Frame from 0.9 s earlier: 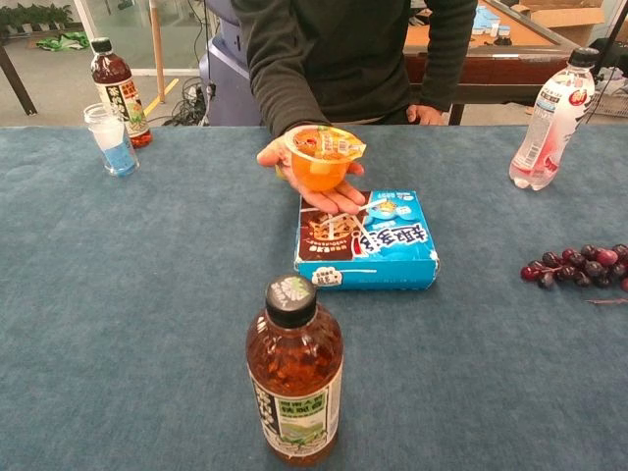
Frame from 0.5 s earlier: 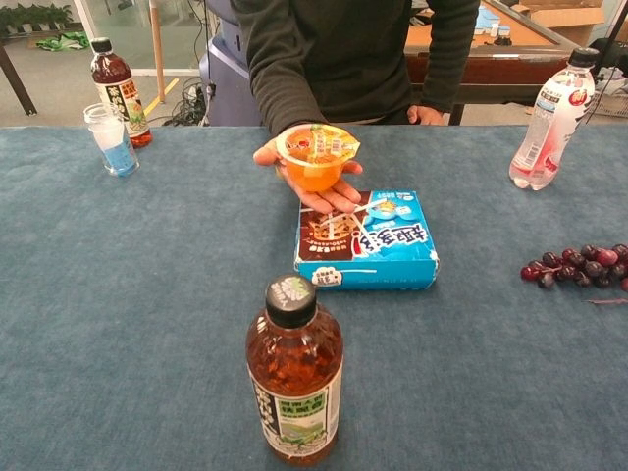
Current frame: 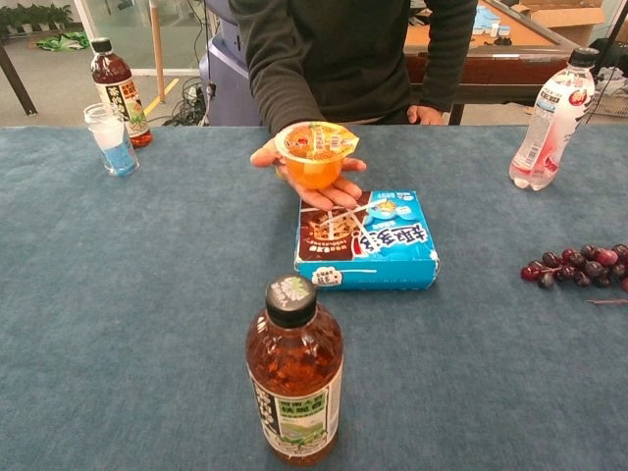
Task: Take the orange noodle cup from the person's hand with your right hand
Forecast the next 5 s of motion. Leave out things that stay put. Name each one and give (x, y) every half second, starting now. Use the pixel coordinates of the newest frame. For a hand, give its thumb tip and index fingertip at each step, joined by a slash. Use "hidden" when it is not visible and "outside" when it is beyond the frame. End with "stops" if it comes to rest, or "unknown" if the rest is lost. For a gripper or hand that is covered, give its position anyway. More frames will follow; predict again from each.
orange jelly cup: (315, 154) (316, 153) (316, 152) (315, 151) (312, 153) (318, 135) (390, 127) (462, 149) (471, 187) (469, 212) (463, 225)
robot hand: outside (538, 164)/(481, 58) (391, 165)/(343, 75) (317, 169)/(280, 91) (297, 169)/(273, 113) (297, 148)/(278, 106) (370, 139)/(349, 100) (444, 161)/(422, 124) (455, 199)/(433, 165) (461, 207)/(436, 165) (467, 193)/(436, 137)
human hand on the left: (252, 160)/(329, 208) (248, 163)/(328, 208) (248, 163)/(329, 206) (247, 162)/(330, 204) (245, 164)/(325, 206) (245, 162)/(324, 203) (247, 160)/(326, 200) (250, 161)/(326, 198) (251, 160)/(324, 193) (250, 159)/(323, 190) (249, 158)/(323, 188)

